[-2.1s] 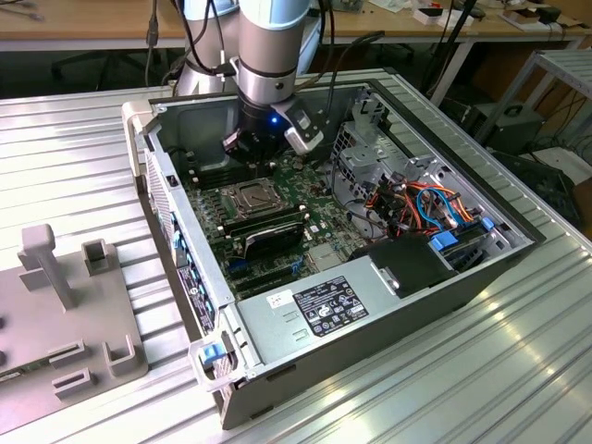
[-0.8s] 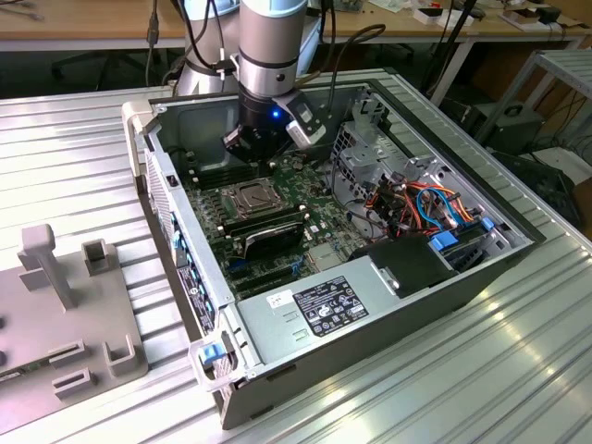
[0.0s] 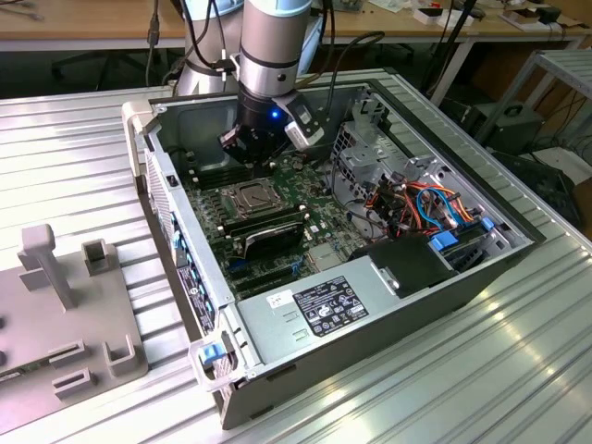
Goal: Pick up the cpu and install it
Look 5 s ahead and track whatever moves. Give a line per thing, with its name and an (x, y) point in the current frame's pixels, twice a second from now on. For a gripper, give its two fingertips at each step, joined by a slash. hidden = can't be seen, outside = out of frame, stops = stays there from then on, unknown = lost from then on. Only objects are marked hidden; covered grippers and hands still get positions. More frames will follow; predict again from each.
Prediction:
gripper: (255, 173)/(255, 173) (255, 173)/(255, 173) (256, 178)/(256, 178) (258, 181)/(257, 181) stops

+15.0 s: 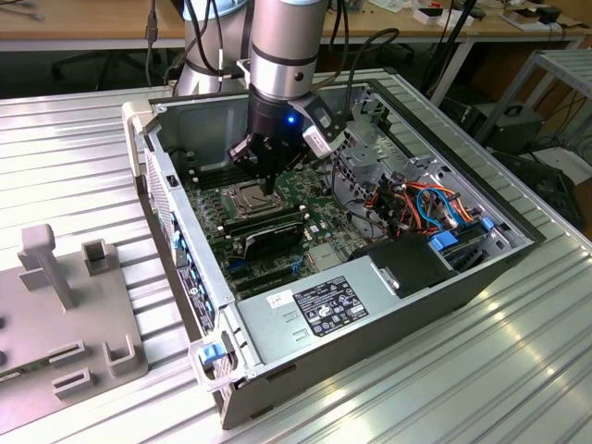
thin metal socket lever: (271, 196) (271, 197) (270, 199) (268, 202) (267, 204) (265, 206) (264, 208) stops
gripper: (268, 190)/(267, 190) (268, 192)/(268, 192) (265, 194)/(265, 194) (262, 200)/(262, 200) (259, 204)/(259, 204) (256, 207)/(256, 207) (253, 209)/(253, 209) (251, 211)/(250, 211) (248, 212)/(248, 212) stops

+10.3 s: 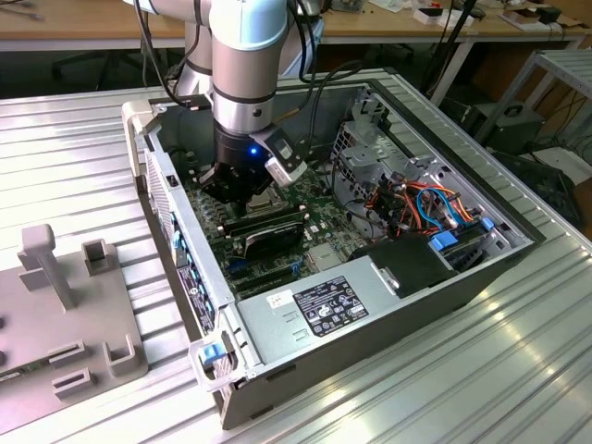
gripper: (240, 212)/(240, 212) (240, 212)/(240, 212) (241, 207)/(240, 207) (241, 203)/(241, 203) (242, 201)/(241, 201) (242, 199)/(242, 199) (244, 191)/(243, 191) (244, 187)/(244, 187) (246, 187)/(246, 187) stops

